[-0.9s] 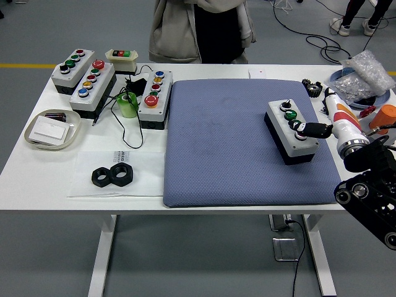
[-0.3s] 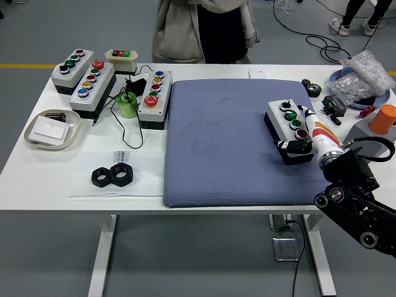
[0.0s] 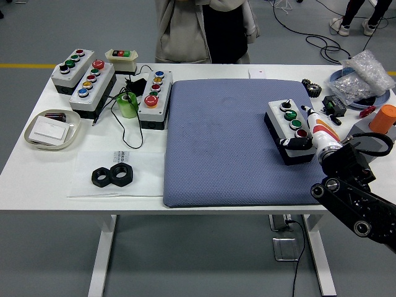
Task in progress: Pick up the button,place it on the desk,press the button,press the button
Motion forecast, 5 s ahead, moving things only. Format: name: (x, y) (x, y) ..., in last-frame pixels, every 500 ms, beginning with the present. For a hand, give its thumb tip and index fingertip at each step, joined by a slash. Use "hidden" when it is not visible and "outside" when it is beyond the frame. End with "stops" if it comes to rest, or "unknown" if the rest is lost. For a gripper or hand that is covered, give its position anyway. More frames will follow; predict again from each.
grey four-button control box: (291, 132) (293, 131) (293, 132) (278, 136) (252, 143) (254, 151) (258, 151) (261, 149) stops
five-fingered robot hand: (279, 142)/(303, 107) (283, 140)/(303, 113) (288, 145)/(308, 117) (280, 151)/(291, 119) (262, 157)/(257, 122) (269, 164)/(258, 130) (269, 162)/(257, 117) (274, 158)/(262, 110) (279, 150)/(270, 103) (290, 135)/(288, 96) (297, 139)/(290, 119)

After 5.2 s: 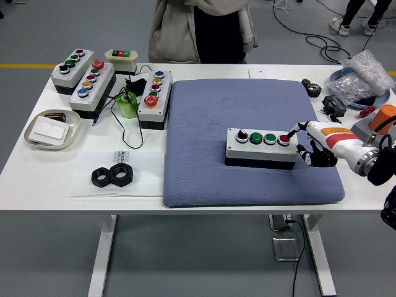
grey four-button control box: (262, 149) (262, 149) (262, 149) (262, 149) (262, 149) (262, 150) (261, 150) (262, 149) (262, 149) (262, 149) (282, 127)
five-fingered robot hand: (298, 146)/(288, 137) (295, 150)/(283, 135) (294, 153)/(283, 136) (290, 154)/(279, 136) (283, 152)/(272, 133) (283, 155)/(270, 136) (280, 160)/(268, 139) (282, 158)/(269, 137) (310, 100)/(319, 62) outside outside
human hand: outside outside outside outside outside outside outside outside outside (239, 126)/(238, 147) (282, 102)/(263, 120)

